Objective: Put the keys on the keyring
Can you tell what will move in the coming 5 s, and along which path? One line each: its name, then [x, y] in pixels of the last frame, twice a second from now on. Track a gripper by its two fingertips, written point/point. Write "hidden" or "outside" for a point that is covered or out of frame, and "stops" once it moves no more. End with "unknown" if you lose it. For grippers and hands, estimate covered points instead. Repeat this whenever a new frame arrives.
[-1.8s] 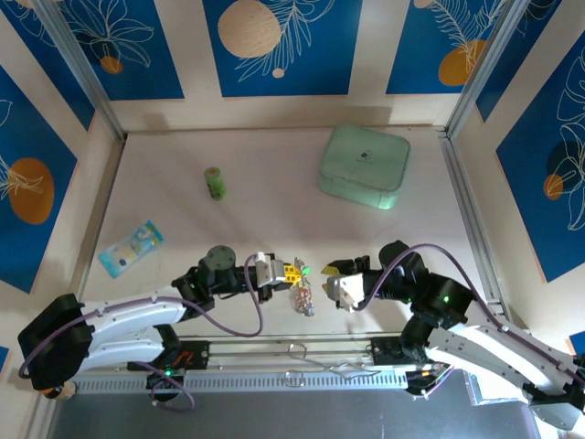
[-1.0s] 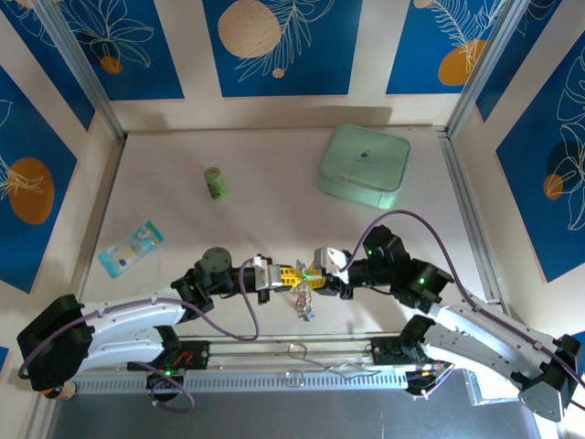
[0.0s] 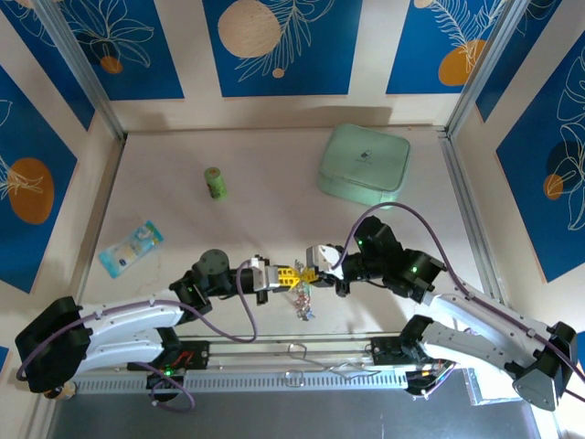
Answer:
robot's right gripper: [304, 275]/[304, 274] [306, 274]/[306, 273] [313, 280]/[314, 264] [310, 284]/[312, 271] [311, 276]/[311, 274] [313, 281]/[314, 270] [311, 277]/[312, 265] [310, 275]/[310, 274] [309, 274]/[309, 273] [309, 276]/[309, 268] [311, 281]/[313, 267]

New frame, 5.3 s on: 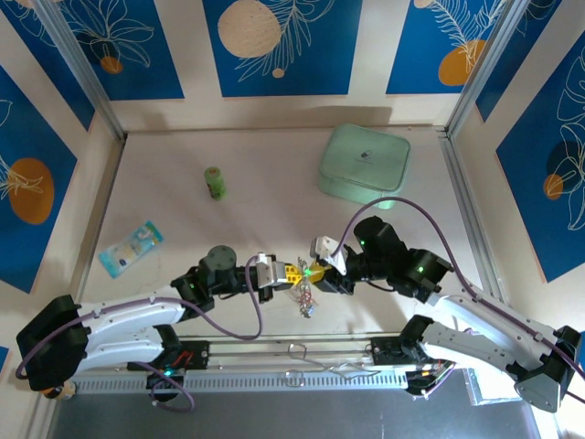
robot's right gripper: [310, 278]/[312, 269] [310, 275]/[310, 275] [316, 275]/[319, 266] [316, 284]/[318, 270] [312, 282]/[314, 272] [313, 278]/[313, 277] [313, 285]/[313, 284] [315, 284]/[316, 270] [307, 281]/[307, 277] stops

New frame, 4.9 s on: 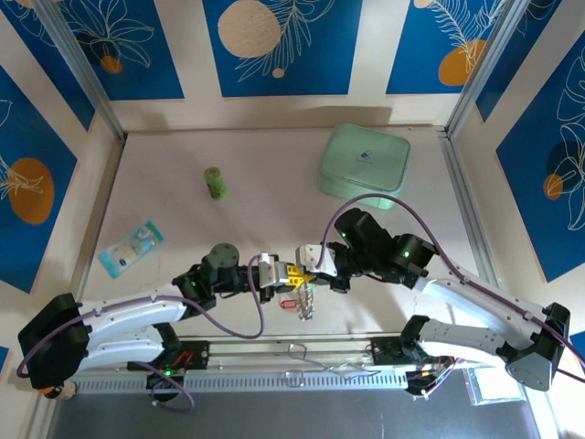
metal keyring with tagged keys: [304, 291] [307, 292] [307, 291] [306, 290] [306, 289] [303, 289] [303, 293] [305, 290] [303, 281] [257, 277] [270, 282]
robot's left gripper: [303, 275]/[303, 279] [303, 276]/[303, 279] [304, 275]/[304, 278] [304, 277]/[304, 277] [304, 276]/[304, 277] [304, 276]/[304, 276] [305, 278]/[305, 279] [304, 278]/[304, 278] [282, 256]/[289, 276] [184, 230]/[208, 237] [199, 235]/[223, 243]
robot's right gripper: [306, 275]/[306, 275] [309, 276]/[309, 275] [307, 275]/[307, 274] [312, 279]/[312, 267] [316, 286]/[317, 274] [311, 281]/[312, 279] [311, 282]/[311, 281] [319, 272]/[319, 272] [313, 260]/[313, 259] [253, 254]/[253, 253] [300, 265]/[300, 264]

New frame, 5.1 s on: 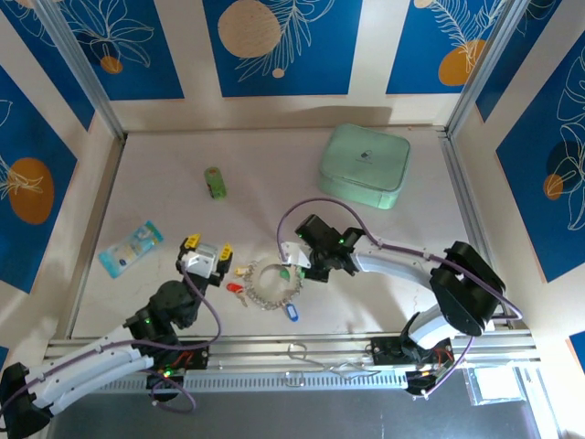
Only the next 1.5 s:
robot's left gripper: [202, 236]/[226, 243] [186, 227]/[218, 234] [160, 224]/[193, 224] [169, 222]/[200, 222]
robot's right gripper: [307, 265]/[307, 264] [321, 259]/[326, 246] [369, 220]/[384, 217] [375, 209]/[389, 207]

